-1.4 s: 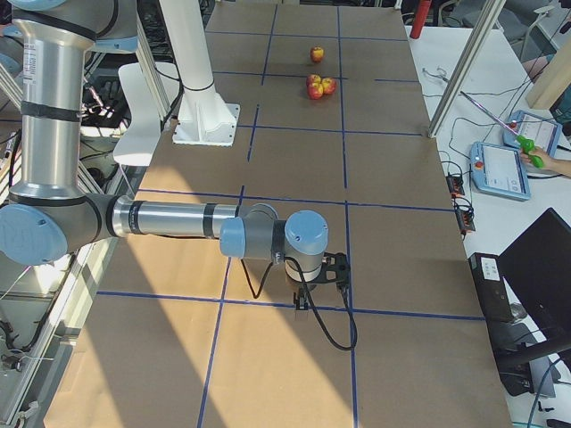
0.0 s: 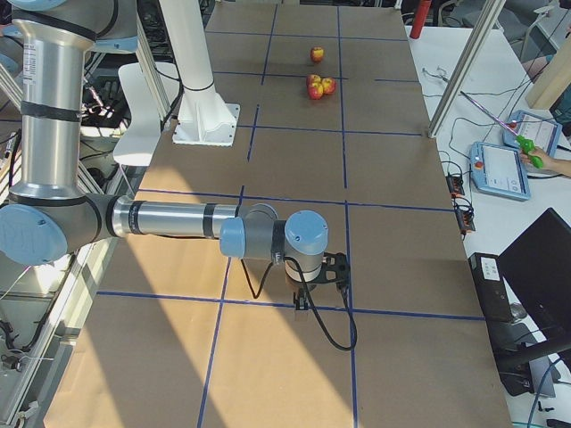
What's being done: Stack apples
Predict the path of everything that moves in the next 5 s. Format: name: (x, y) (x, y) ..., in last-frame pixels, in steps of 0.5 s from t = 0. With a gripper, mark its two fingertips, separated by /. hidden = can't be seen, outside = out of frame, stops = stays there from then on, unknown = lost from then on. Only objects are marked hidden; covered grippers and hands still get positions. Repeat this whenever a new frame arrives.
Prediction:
right gripper: outside (318, 8)/(318, 3) (318, 33)/(318, 27) (319, 41)/(318, 35) (320, 48)/(319, 42) (320, 53)/(319, 47) (319, 56)/(318, 50) (319, 57)/(318, 51) (320, 58)/(319, 52) (322, 60)/(321, 54) (323, 65)/(322, 59)

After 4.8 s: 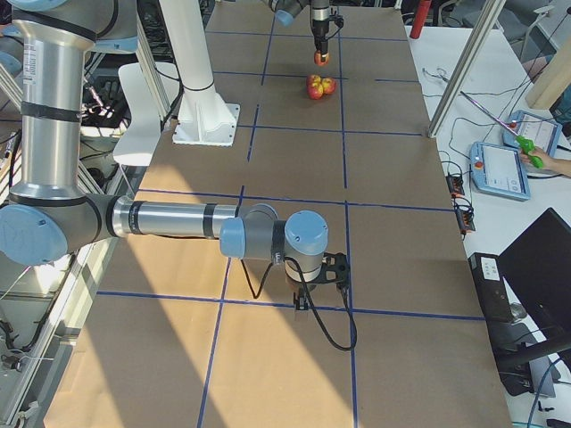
red-yellow apple: (321, 58) (321, 65) (320, 73) stops
right gripper: (323, 62)/(322, 55) (323, 70)/(322, 63) (322, 78)/(321, 71) (322, 80)/(321, 73) (325, 71)/(324, 63) (330, 52)/(329, 45) (334, 37)/(333, 31) outside outside outside outside

